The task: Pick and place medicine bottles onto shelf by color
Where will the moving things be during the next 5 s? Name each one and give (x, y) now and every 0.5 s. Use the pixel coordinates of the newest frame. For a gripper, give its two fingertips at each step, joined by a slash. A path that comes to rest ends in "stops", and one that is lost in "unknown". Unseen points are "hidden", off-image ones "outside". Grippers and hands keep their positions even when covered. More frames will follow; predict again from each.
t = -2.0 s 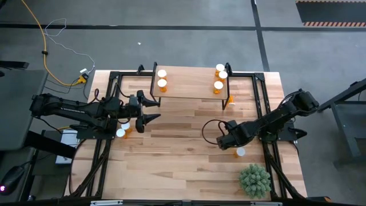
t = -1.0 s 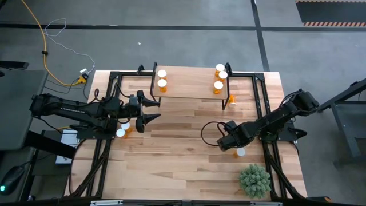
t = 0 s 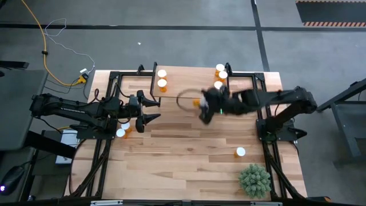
orange pill bottle with white cap: (200, 102) (208, 72) hidden hidden hidden (208, 80) stops
robot's right gripper: (199, 106)/(205, 100) (205, 76)/(212, 72) (203, 80)/(209, 76) (204, 81)/(210, 76) (205, 81)/(210, 77) (203, 82)/(211, 75) (207, 73)/(217, 64) (232, 85)/(241, 79) (239, 89)/(248, 88) (240, 93)/(240, 93) (237, 93)/(237, 93)

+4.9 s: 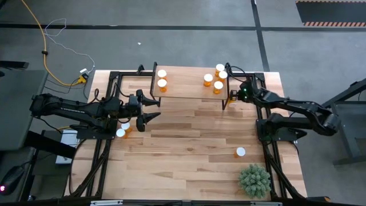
orange pill bottle with white cap: (232, 100) (232, 99) (232, 99) (232, 100) (231, 103) (230, 107) (230, 107) (231, 108) (231, 113) (232, 121) (232, 122)
robot's right gripper: (237, 94)/(237, 94) (235, 92)/(235, 92) (232, 92)/(232, 92) (232, 94)/(232, 94) (229, 96)/(229, 96) (231, 100)/(231, 100) (231, 97)/(231, 97) (229, 101)/(229, 101) (230, 106)/(230, 106) (233, 115)/(233, 115) (232, 123)/(232, 123)

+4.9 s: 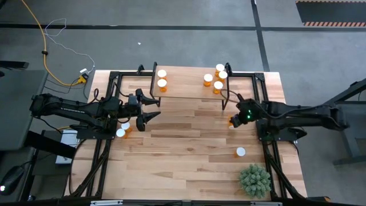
orange pill bottle with white cap: (232, 122) (232, 122) (230, 122) hidden hidden hidden hidden (218, 129) hidden hidden (185, 117)
robot's right gripper: (230, 121)/(230, 121) (241, 123)/(241, 123) (237, 124)/(237, 124) (212, 135)/(212, 135) (213, 131)/(213, 131) (222, 134)/(225, 124) (220, 134)/(220, 121) (218, 136)/(217, 125) (218, 134)/(217, 126) (215, 134)/(215, 127) (185, 124)/(185, 115)

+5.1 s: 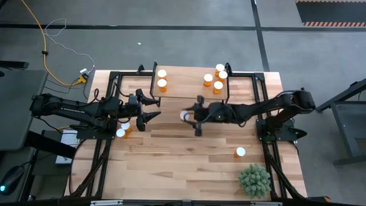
orange pill bottle with white cap: (185, 117) (180, 89) (183, 85) stops
robot's left gripper: (160, 102)/(161, 112) (160, 102)/(161, 113) (160, 102)/(161, 112) (160, 102)/(161, 112) (160, 102)/(161, 112) (160, 102)/(161, 112) (160, 102)/(161, 112) (160, 102)/(161, 112) (160, 103)/(161, 113) (159, 103)/(162, 111) (132, 113)/(139, 119)
robot's right gripper: (182, 120)/(183, 111) (175, 91)/(180, 84) (178, 84)/(183, 80) (178, 85)/(184, 81) (178, 85)/(184, 81) (175, 89)/(185, 79) (178, 96)/(187, 85) (192, 119)/(197, 104) (198, 127)/(201, 112) (191, 126)/(196, 108) (189, 125)/(193, 108)

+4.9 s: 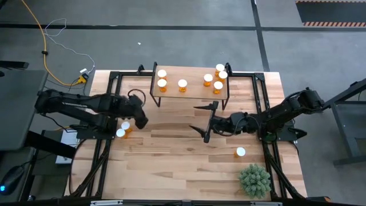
robot's left gripper: (140, 109)/(146, 116) (124, 122)/(130, 130) (125, 119)/(130, 127) (125, 120)/(131, 128) (124, 119)/(131, 127) (123, 124)/(129, 132) (123, 125)/(128, 132) (125, 126)/(129, 132) (132, 125)/(137, 131) (145, 106)/(151, 112) (163, 93)/(168, 100)

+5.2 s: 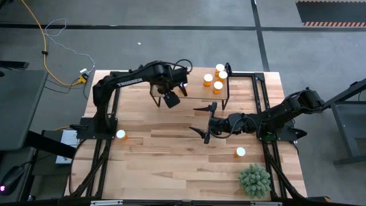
robot's left gripper: (165, 90)/(169, 97) (166, 86)/(169, 93) (167, 85)/(171, 92) (167, 83)/(171, 91) (168, 80)/(172, 87) (169, 73)/(174, 80) (174, 66)/(179, 74) (164, 104)/(165, 114) (155, 109)/(156, 120) (141, 118)/(145, 130) (121, 128)/(126, 140)

